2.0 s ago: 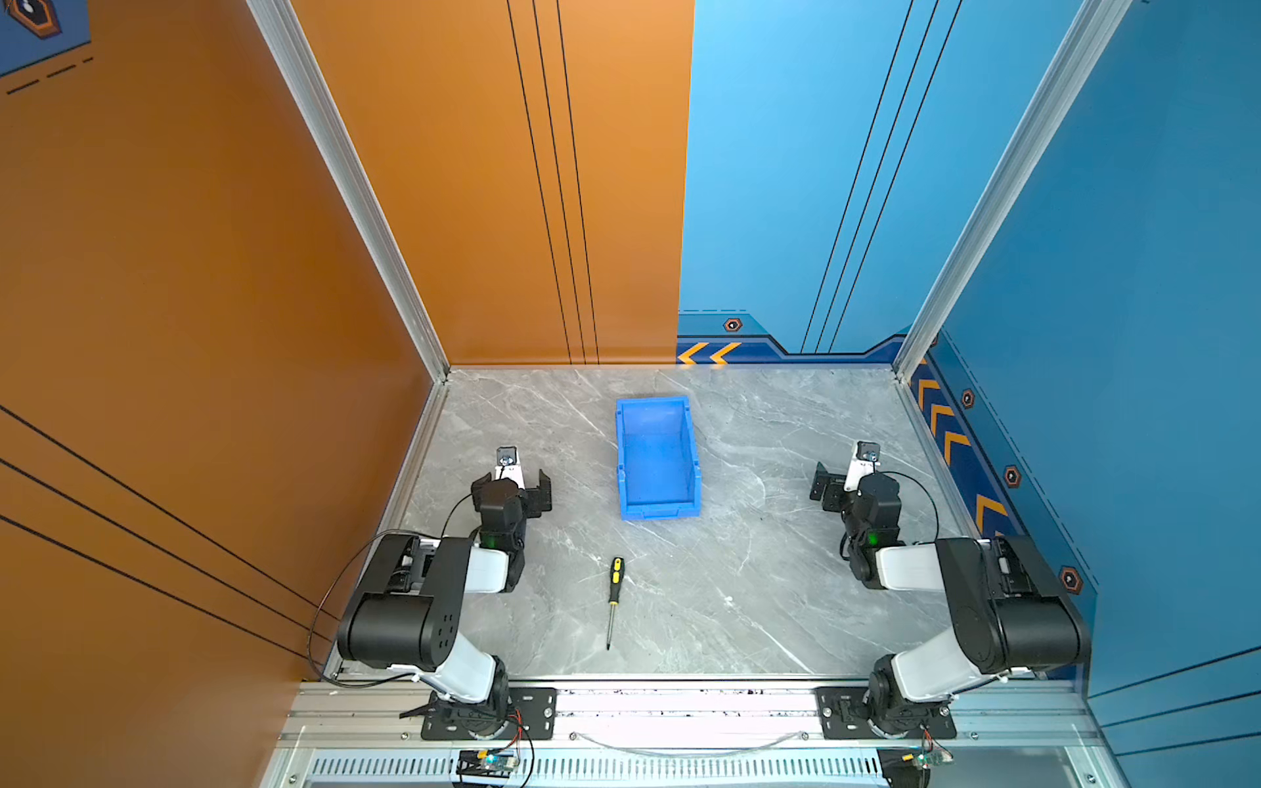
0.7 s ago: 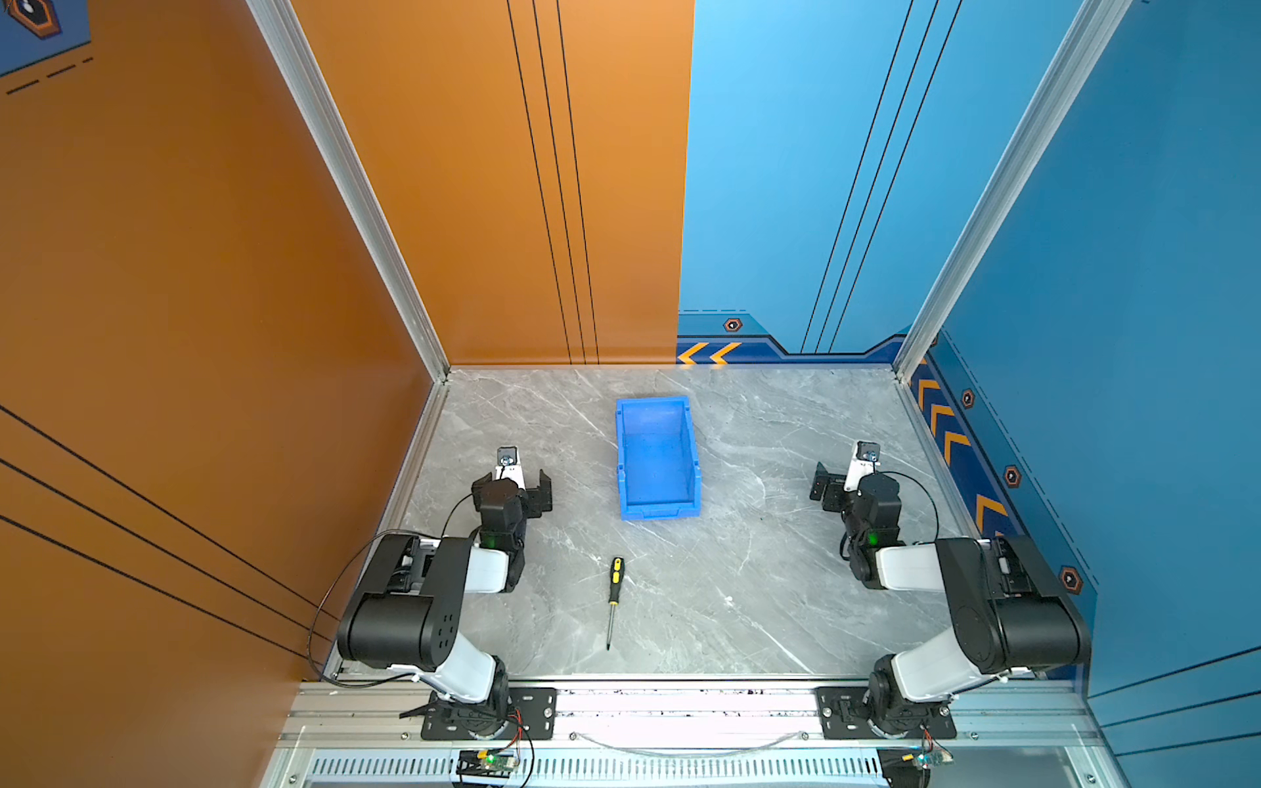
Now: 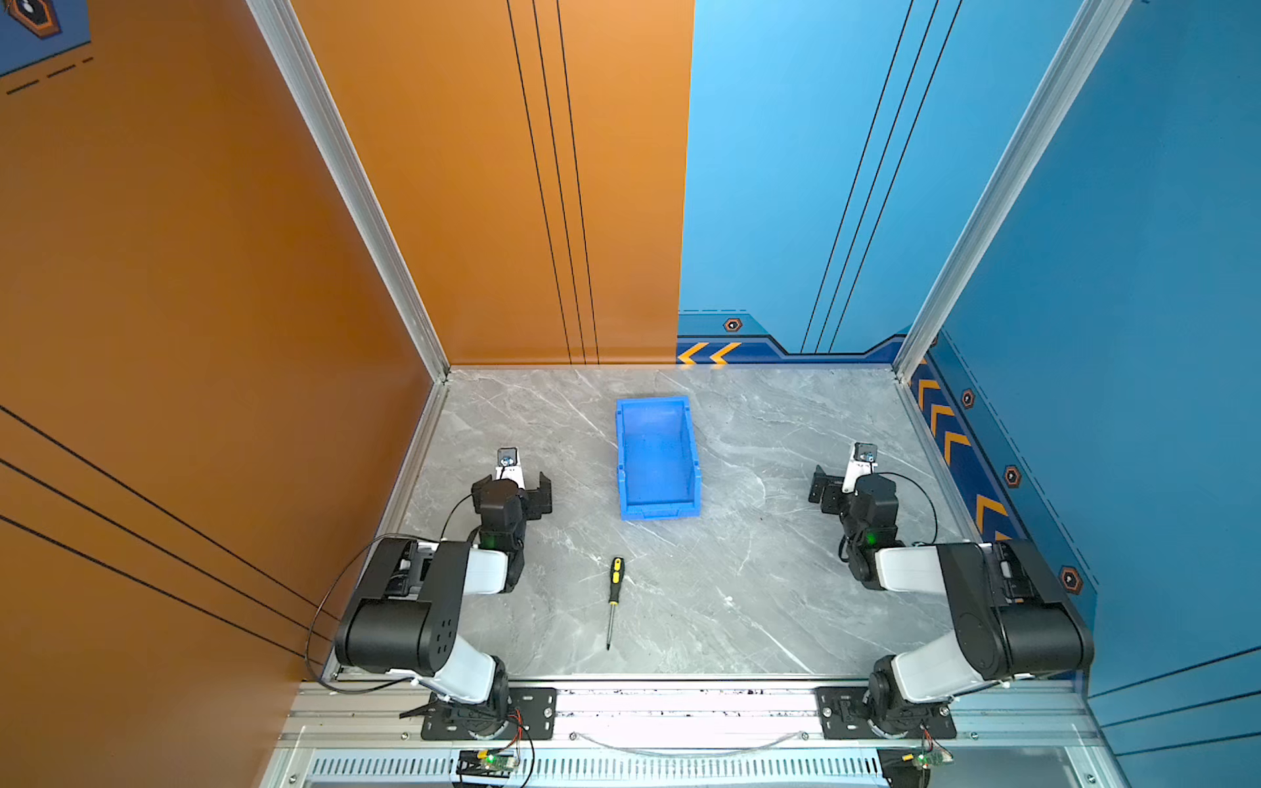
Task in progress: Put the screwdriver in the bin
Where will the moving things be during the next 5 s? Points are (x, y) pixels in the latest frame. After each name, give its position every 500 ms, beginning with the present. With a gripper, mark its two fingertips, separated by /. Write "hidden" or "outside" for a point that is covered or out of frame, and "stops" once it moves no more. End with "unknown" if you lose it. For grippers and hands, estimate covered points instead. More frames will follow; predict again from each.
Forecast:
black and yellow screwdriver: (613, 601) (613, 601) (613, 601) (613, 601) (613, 601) (613, 601) (613, 601) (613, 598) (615, 591) (644, 503) (658, 453)
left gripper: (489, 475)/(544, 471) (481, 455)/(538, 451) (519, 495)/(568, 493) (557, 535)/(598, 535) (595, 575)/(628, 577) (600, 578)/(627, 580) (605, 580)/(625, 582) (609, 578)/(623, 580) (611, 571)/(625, 573) (638, 483)/(652, 485) (652, 435)/(666, 437)
right gripper: (818, 465)/(871, 471) (816, 453)/(873, 459) (791, 489)/(843, 483) (766, 525)/(812, 508) (741, 561)/(782, 532) (729, 576)/(767, 538) (718, 591)/(753, 543) (714, 595)/(747, 545) (715, 591)/(749, 542) (707, 565)/(745, 518) (705, 536)/(745, 493)

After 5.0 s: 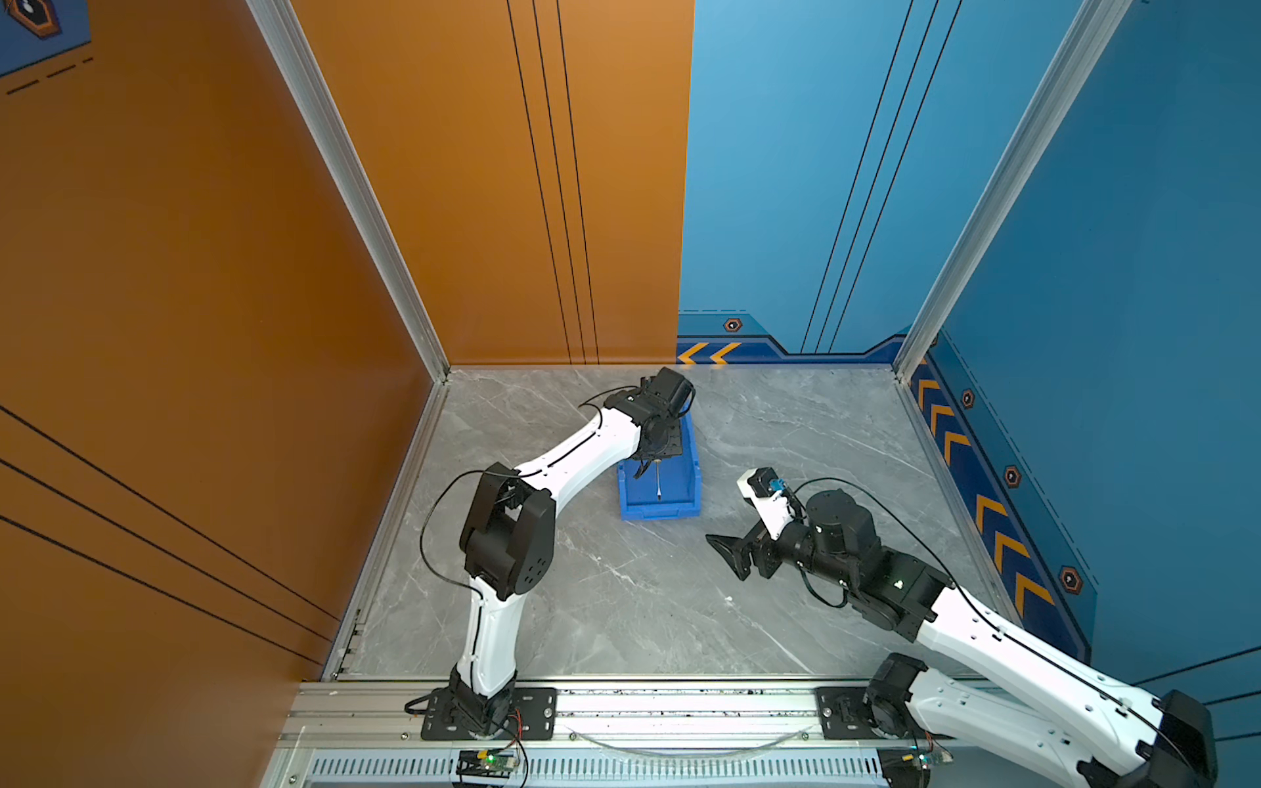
left gripper: (652, 435)/(666, 437) (650, 443)/(664, 445) (648, 452)/(662, 454) (646, 459)/(666, 461) (643, 453)/(674, 456) (642, 472)/(682, 477) (611, 496)/(657, 499) (535, 505)/(587, 505) (497, 512)/(551, 510) (481, 509)/(538, 506) (476, 493)/(535, 489)
right gripper: (705, 536)/(745, 492) (705, 527)/(747, 487) (709, 522)/(750, 485) (720, 518)/(763, 483) (732, 520)/(776, 484) (752, 523)/(800, 492) (777, 518)/(831, 500) (816, 513)/(871, 513) (836, 516)/(891, 523) (835, 513)/(890, 521) (822, 490)/(878, 496)

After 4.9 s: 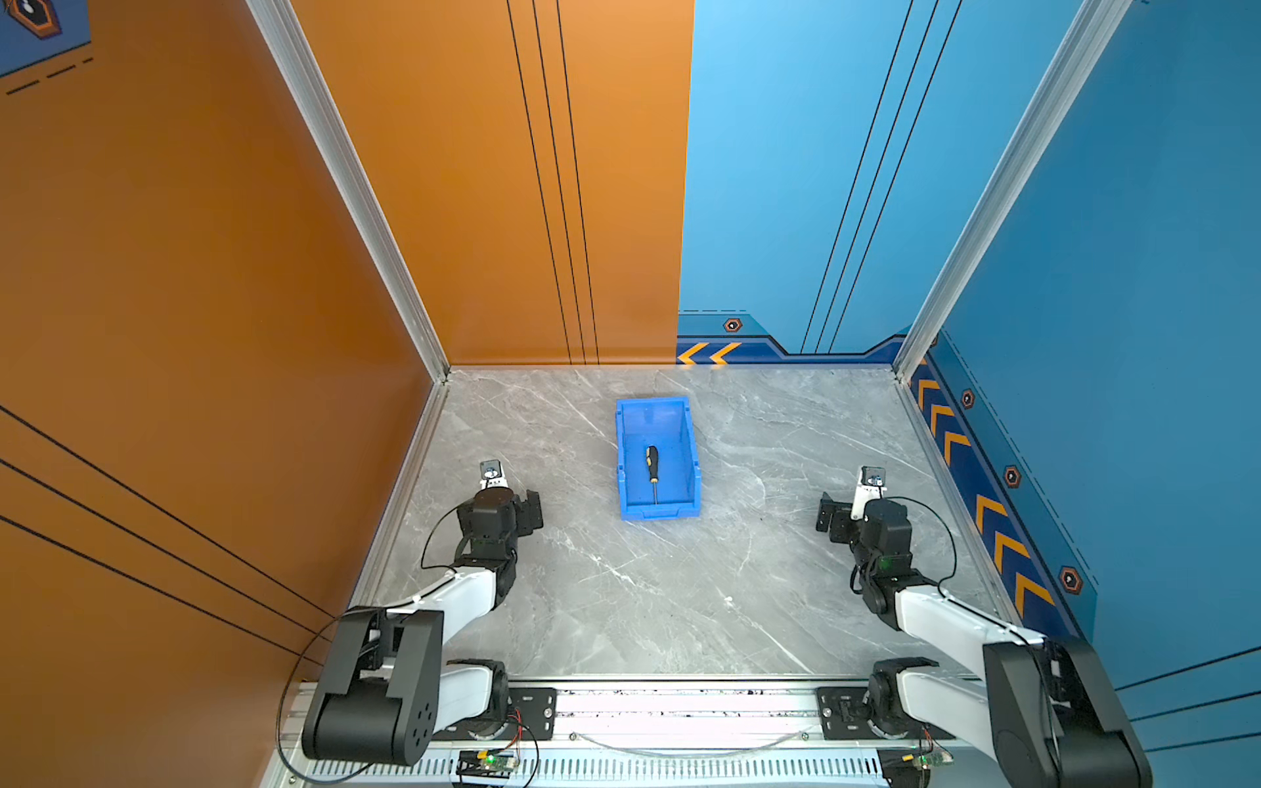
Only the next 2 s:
left gripper: (475, 496)/(534, 492) (479, 479)/(538, 475) (486, 474)/(541, 470) stops
right gripper: (824, 494)/(879, 500) (818, 471)/(873, 477) stops

